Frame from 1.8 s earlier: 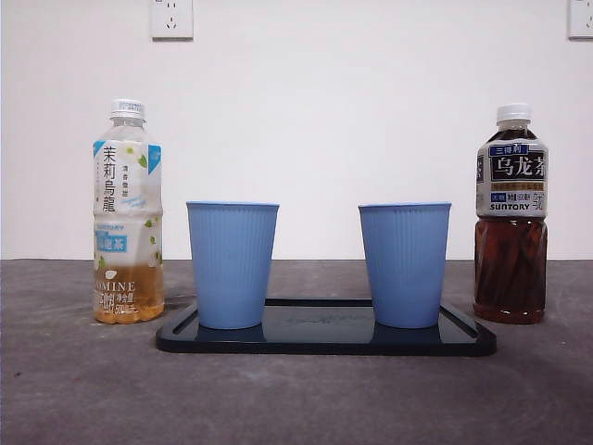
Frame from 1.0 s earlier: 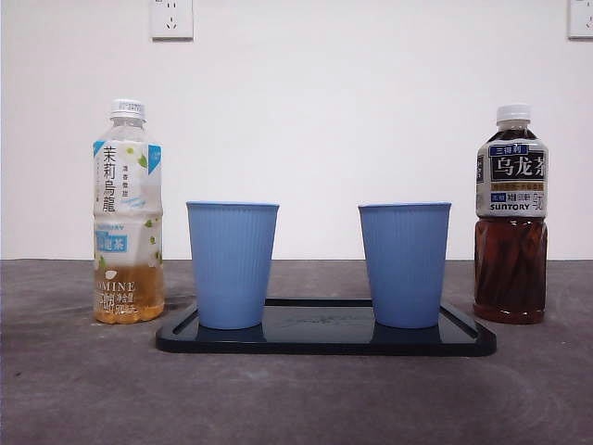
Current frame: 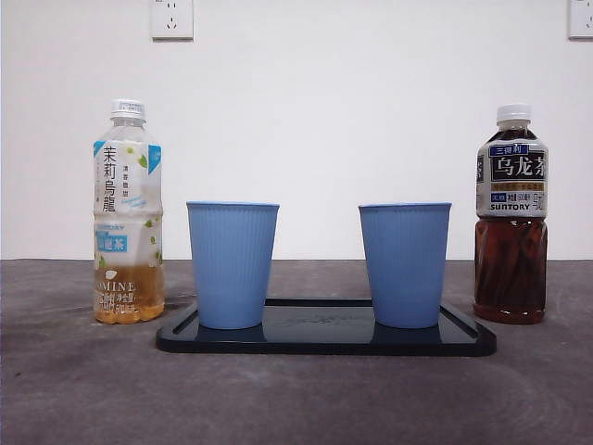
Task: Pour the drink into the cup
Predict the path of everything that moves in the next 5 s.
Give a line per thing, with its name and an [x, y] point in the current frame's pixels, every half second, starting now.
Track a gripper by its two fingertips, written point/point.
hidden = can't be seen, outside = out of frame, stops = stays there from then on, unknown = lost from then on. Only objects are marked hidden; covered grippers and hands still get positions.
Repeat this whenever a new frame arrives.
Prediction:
dark oolong tea bottle: [511, 218] [511, 218] [511, 218] [511, 218] [513, 218] [529, 200] [549, 142] [549, 120] [537, 150] [537, 152] [521, 136]
right gripper: outside [506, 164]/[581, 195] [490, 194]/[562, 214] [475, 223]/[544, 236] [478, 225]/[530, 235] [498, 208]/[542, 214] [533, 154]/[567, 154] [559, 150]/[580, 143] [560, 178]/[579, 167] [561, 180]/[580, 169] [532, 165]/[560, 158]

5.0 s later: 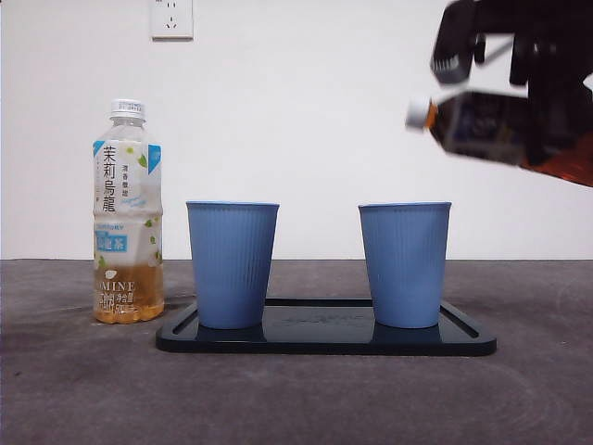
dark oolong tea bottle: [521, 135] [517, 143] [503, 183] [498, 205] [502, 219] [514, 218] stops
light jasmine tea bottle: [128, 216] [128, 216] [128, 216] [128, 216] [128, 216] [128, 216] [128, 216] [128, 216] [128, 216] [118, 215] [84, 171]
left gripper: outside outside outside outside outside outside [84, 111]/[19, 151] [141, 219]/[66, 238] [163, 255]/[92, 264] [151, 256]/[91, 260] [92, 216]/[48, 207]
right gripper: [531, 164]/[559, 158] [504, 160]/[543, 158] [474, 191]/[522, 192] [467, 213]/[517, 213] [465, 227]/[523, 227] [476, 222]/[549, 221] [503, 188]/[580, 189] [560, 73]/[591, 77] outside outside outside

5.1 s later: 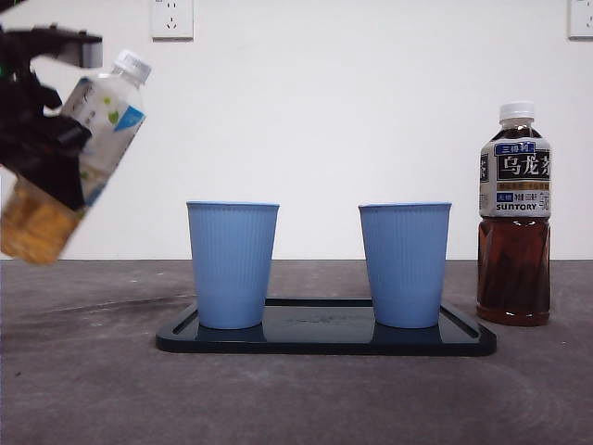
light jasmine tea bottle: [78, 161] [76, 109] [72, 103] [96, 129] [106, 137] [103, 50] [104, 84] [118, 167] [126, 203] [126, 214] [126, 216]
left gripper: [81, 207]/[39, 197] [51, 148]/[20, 137] [35, 136]/[14, 123] [58, 158]/[39, 145] [69, 166]/[49, 153] [108, 82]/[62, 72] [138, 119]/[80, 118] [152, 205]/[96, 208] [158, 242]/[103, 244] [162, 249]/[98, 253] [146, 240]/[71, 245]

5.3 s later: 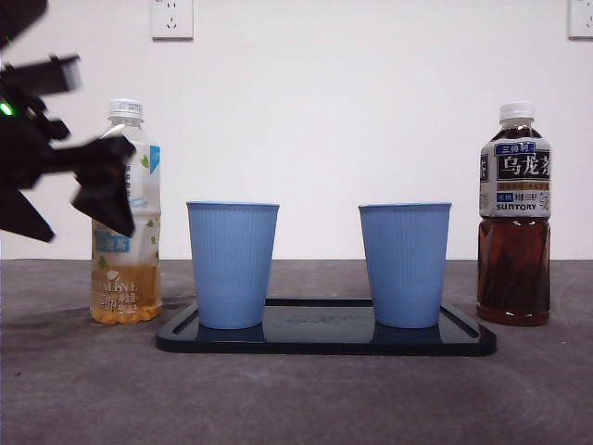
left gripper: [132, 233]/[52, 238] [41, 131]/[0, 158] outside outside outside outside outside outside outside outside outside

